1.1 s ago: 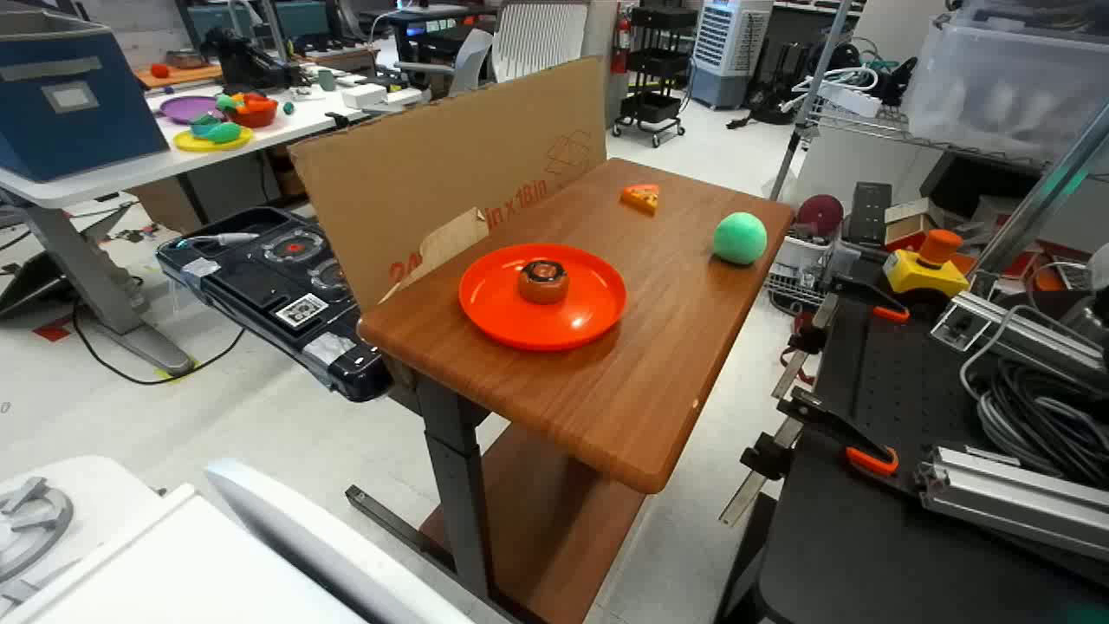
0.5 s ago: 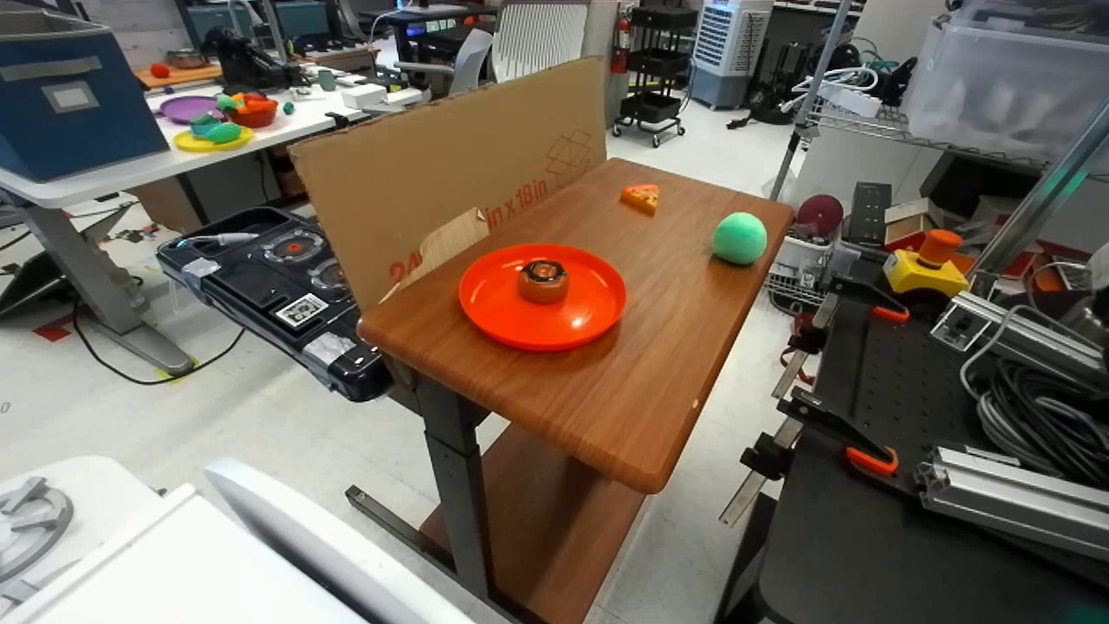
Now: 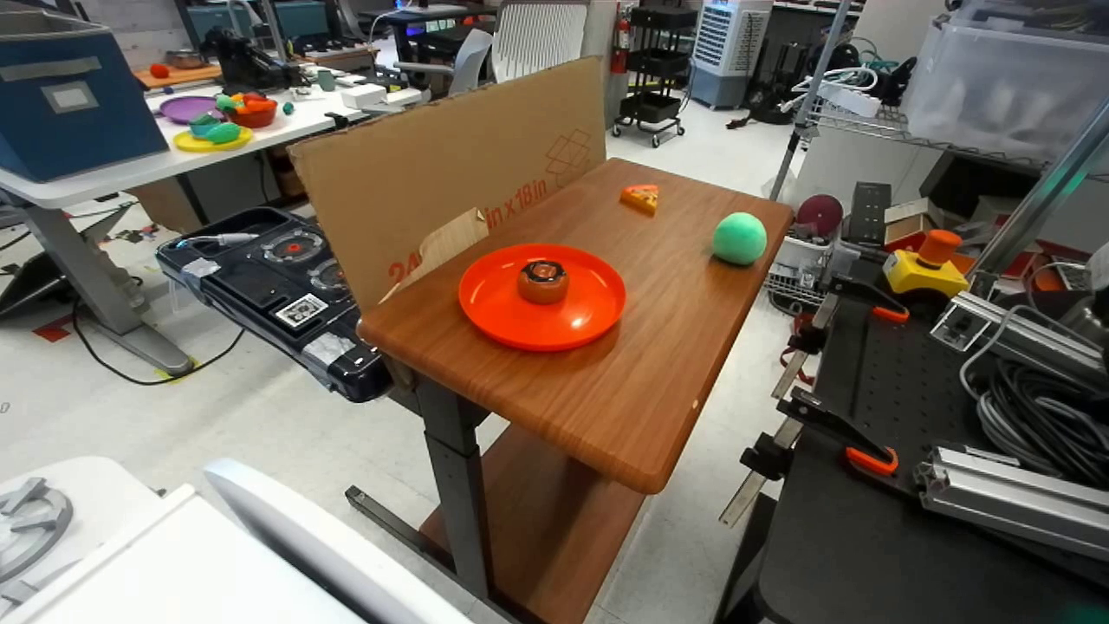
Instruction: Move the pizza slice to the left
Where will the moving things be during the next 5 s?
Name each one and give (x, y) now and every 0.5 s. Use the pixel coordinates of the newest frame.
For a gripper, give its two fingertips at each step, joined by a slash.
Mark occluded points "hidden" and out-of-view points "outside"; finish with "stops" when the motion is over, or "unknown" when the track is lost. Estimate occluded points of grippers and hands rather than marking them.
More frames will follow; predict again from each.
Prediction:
toy pizza slice: (641, 198) (641, 198) (641, 198) (641, 198) (641, 198) (641, 198) (641, 198) (640, 197) (629, 190) (604, 187) (599, 214)
gripper: outside outside (678, 61)/(620, 62) (667, 107)/(612, 115) (657, 149)/(604, 160) (661, 175)/(610, 188) (666, 190)/(617, 204) (654, 191)/(623, 200) (646, 187)/(616, 196) (616, 177)/(583, 188) (618, 217)/(586, 231)

